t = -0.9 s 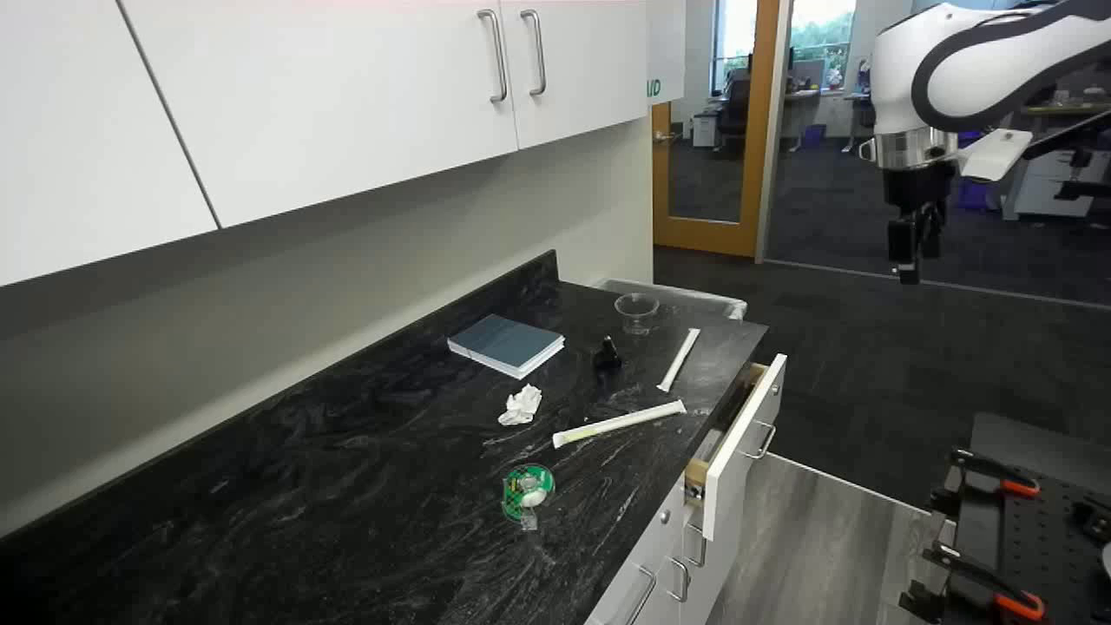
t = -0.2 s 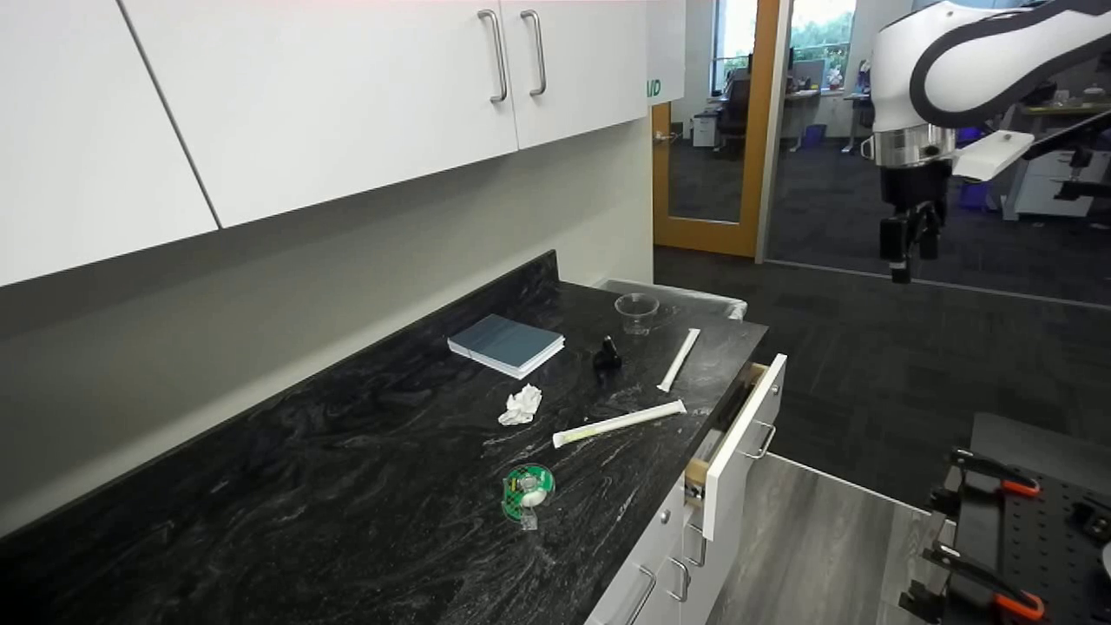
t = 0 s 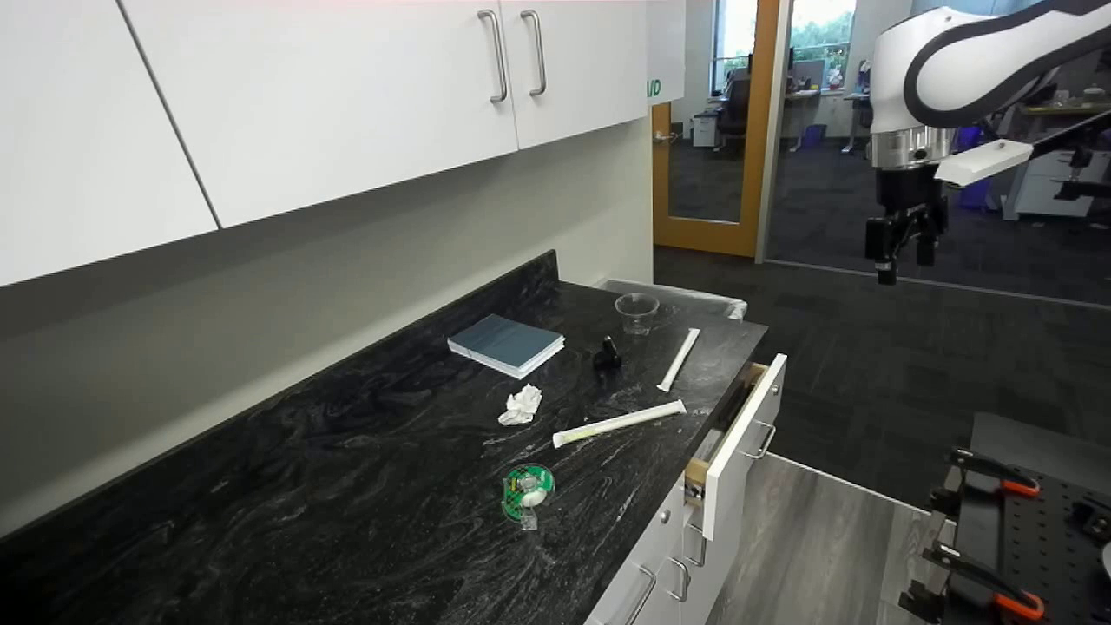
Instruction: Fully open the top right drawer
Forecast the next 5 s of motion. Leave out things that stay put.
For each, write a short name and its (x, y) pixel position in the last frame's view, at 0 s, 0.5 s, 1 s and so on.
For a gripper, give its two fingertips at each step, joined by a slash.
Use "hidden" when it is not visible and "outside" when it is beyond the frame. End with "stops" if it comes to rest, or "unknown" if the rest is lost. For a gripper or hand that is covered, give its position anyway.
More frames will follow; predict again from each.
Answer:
white-fronted wooden drawer: (680, 422) (680, 422) (680, 422) (680, 422) (680, 422) (680, 422) (680, 422) (680, 422) (708, 433) (738, 445) (764, 456)
gripper: (921, 265)/(887, 283) (891, 324)/(843, 326) (884, 342)/(834, 341) (868, 360)/(817, 347) (845, 383)/(798, 362) (820, 403)/(776, 382) (795, 408)/(755, 388) (779, 404)/(757, 391) (779, 403)/(763, 395) (838, 423)/(819, 419) (914, 449)/(891, 448)

